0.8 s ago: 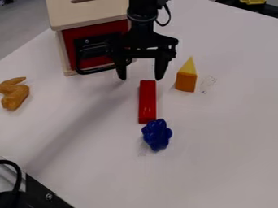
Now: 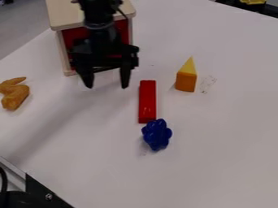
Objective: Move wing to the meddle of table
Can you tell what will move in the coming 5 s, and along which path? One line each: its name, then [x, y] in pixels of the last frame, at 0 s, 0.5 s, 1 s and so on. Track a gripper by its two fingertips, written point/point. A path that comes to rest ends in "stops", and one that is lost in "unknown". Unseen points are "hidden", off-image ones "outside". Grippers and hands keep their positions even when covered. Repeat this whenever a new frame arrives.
toy chicken wing: [14, 93] [14, 93] [14, 93] [14, 93] [13, 93] [13, 91] [20, 100] [35, 93] [86, 79] [154, 82] [182, 91]
black robot gripper: [89, 88]/[125, 88] [44, 91]/[79, 92] [7, 94]/[43, 95] [1, 101]/[31, 102] [0, 106]/[25, 107] [1, 104]/[24, 106] [9, 113]/[32, 113] [26, 106]/[50, 106] [79, 91]/[103, 93] [144, 93]/[168, 97] [168, 102]/[195, 107]

